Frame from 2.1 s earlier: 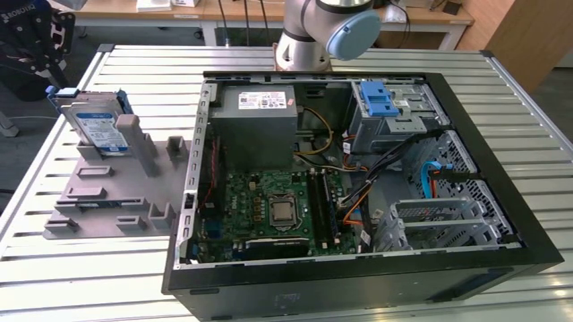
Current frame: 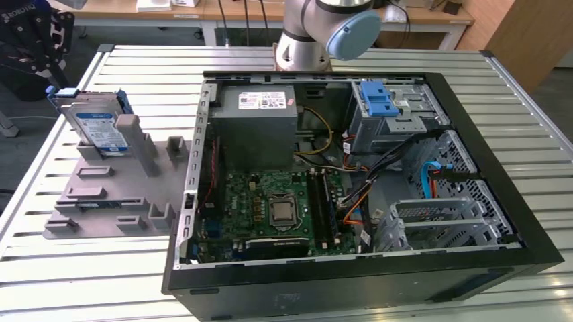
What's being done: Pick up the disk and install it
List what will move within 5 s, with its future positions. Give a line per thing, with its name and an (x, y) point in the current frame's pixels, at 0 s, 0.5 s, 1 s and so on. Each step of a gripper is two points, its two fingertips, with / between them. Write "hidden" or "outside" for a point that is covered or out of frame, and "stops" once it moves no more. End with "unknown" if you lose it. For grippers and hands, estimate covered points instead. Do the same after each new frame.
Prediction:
gripper: (64, 88)/(63, 88) (64, 88)/(63, 88) (64, 88)/(63, 88) (64, 88)/(63, 88) (64, 88)/(63, 88) (64, 88)/(63, 88) (64, 88)/(63, 88) (65, 86)/(64, 86) (69, 81)/(60, 90) (71, 79)/(59, 94) (68, 82)/(54, 100)

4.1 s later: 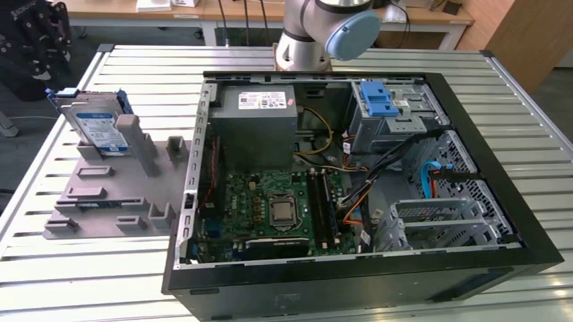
gripper: (69, 81)/(60, 91) (71, 79)/(59, 95) (67, 83)/(54, 101) (72, 87)/(59, 104) (75, 89)/(62, 107) (74, 91)/(62, 109) (77, 95)/(65, 113) (79, 99)/(68, 117) (81, 101)/(70, 118) stops

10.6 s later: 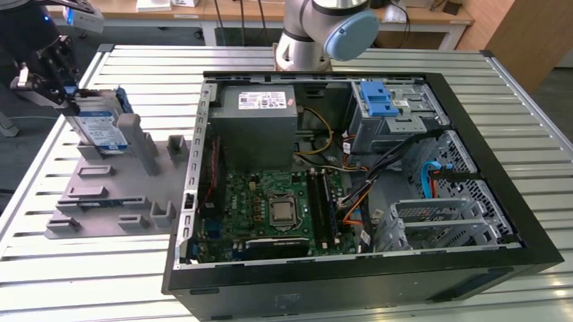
gripper: (79, 106)/(74, 116) (79, 104)/(73, 115) (78, 104)/(72, 115) (78, 103)/(72, 114) (77, 102)/(71, 113) (77, 102)/(71, 112) (76, 100)/(70, 111) (75, 100)/(69, 110) stops

